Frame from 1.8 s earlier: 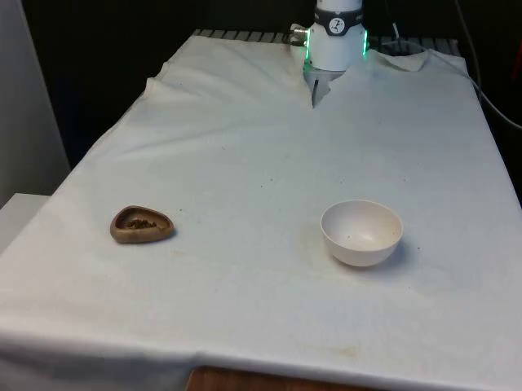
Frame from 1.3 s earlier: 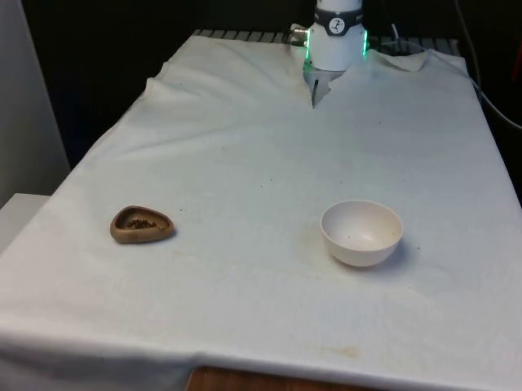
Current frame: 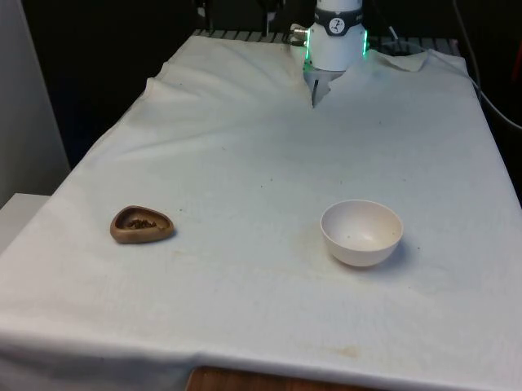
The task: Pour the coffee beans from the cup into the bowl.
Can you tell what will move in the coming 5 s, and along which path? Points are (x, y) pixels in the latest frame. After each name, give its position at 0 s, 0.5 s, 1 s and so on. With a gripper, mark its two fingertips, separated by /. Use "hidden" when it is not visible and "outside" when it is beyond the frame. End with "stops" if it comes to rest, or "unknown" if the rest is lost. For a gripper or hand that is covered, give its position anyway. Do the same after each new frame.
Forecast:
black two-finger gripper: (209, 32)/(265, 35) (192, 49)/(248, 54) (174, 72)/(231, 79) (156, 99)/(214, 106) (139, 122)/(198, 129) (130, 140)/(190, 146) (117, 153)/(179, 157) (105, 169)/(166, 172) (96, 183)/(154, 186) (89, 190)/(146, 195) (80, 196)/(136, 201)

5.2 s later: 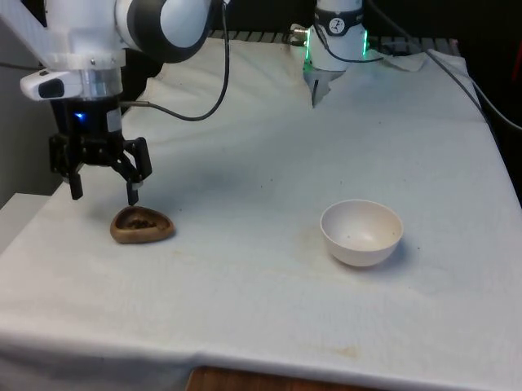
black two-finger gripper: (77, 198)/(132, 204) (77, 207)/(133, 213) (73, 212)/(129, 218) (69, 214)/(125, 219) (69, 215)/(124, 220) (69, 214)/(125, 219) (71, 211)/(128, 216) (70, 211)/(128, 215) (65, 214)/(122, 218) (68, 215)/(124, 218) (73, 216)/(127, 219)

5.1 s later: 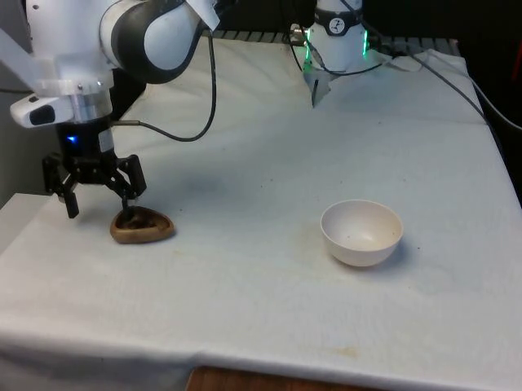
brown wooden cup: (142, 225) (142, 225) (142, 225) (134, 226) (129, 226) (124, 214) (120, 189) (122, 165) (132, 140) (142, 116) (154, 106)
coffee beans: (140, 224) (140, 224) (140, 224) (134, 225) (129, 224) (124, 213) (122, 200) hidden hidden hidden hidden
black two-finger gripper: (73, 217)/(128, 220) (75, 222)/(130, 226) (75, 222)/(130, 226) (91, 231)/(119, 227) (99, 231)/(114, 227) (93, 217)/(110, 213) (88, 194)/(106, 189) (88, 169)/(107, 163) (97, 144)/(116, 137) (106, 119)/(125, 112) (117, 109)/(136, 101)

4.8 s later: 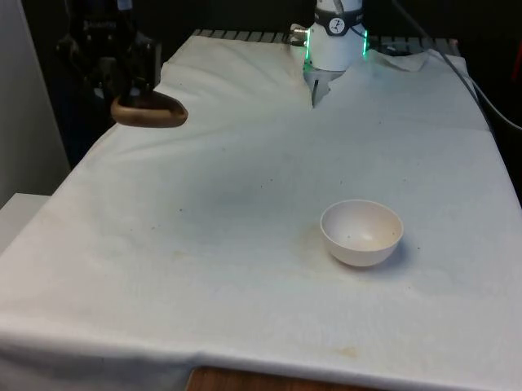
brown wooden cup: (148, 109) (164, 99) (181, 95) (194, 97) (218, 103) (240, 109) (262, 115) (287, 122) (309, 127) (325, 135) (336, 143)
black two-finger gripper: (112, 112)/(130, 104) (126, 104)/(146, 94) (142, 101)/(162, 91) (154, 102)/(176, 91) (178, 107)/(200, 95) (200, 115)/(223, 101) (222, 122)/(246, 108) (247, 129)/(270, 114) (267, 134)/(292, 119) (284, 143)/(308, 127) (295, 150)/(318, 135)

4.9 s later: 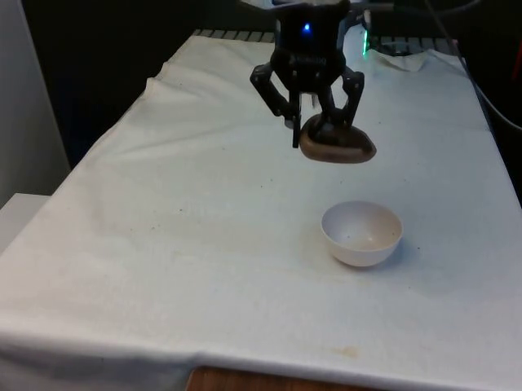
brown wooden cup: (337, 140) (334, 151) (333, 158) (334, 149) (339, 123) (349, 108) (352, 127) (352, 127) (349, 135) (341, 141) (333, 143)
black two-finger gripper: (295, 147)/(319, 133) (293, 157)/(316, 143) (292, 164)/(315, 150) (293, 154)/(317, 141) (297, 129)/(322, 115) (307, 114)/(332, 100) (312, 134)/(335, 120) (311, 133)/(335, 119) (310, 141)/(333, 128) (305, 145)/(328, 134) (297, 143)/(322, 134)

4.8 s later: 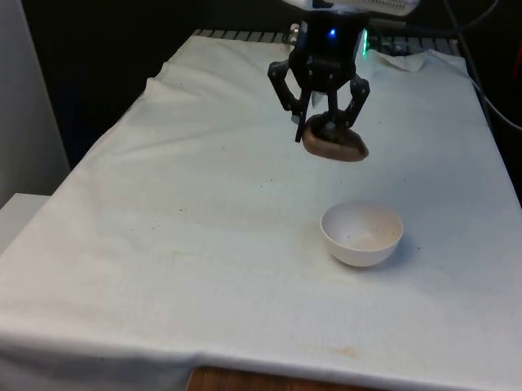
brown wooden cup: (334, 139) (332, 149) (330, 159) (328, 167) (327, 169) (326, 173) (327, 177) (332, 169) (347, 165) stops
black two-finger gripper: (298, 141)/(322, 131) (297, 146)/(322, 138) (297, 152)/(321, 145) (296, 156)/(321, 151) (298, 156)/(322, 152) (299, 157)/(323, 155) (302, 159)/(325, 158) (311, 147)/(334, 149) (327, 138)/(350, 142) (334, 135)/(357, 142) (338, 131)/(359, 140)

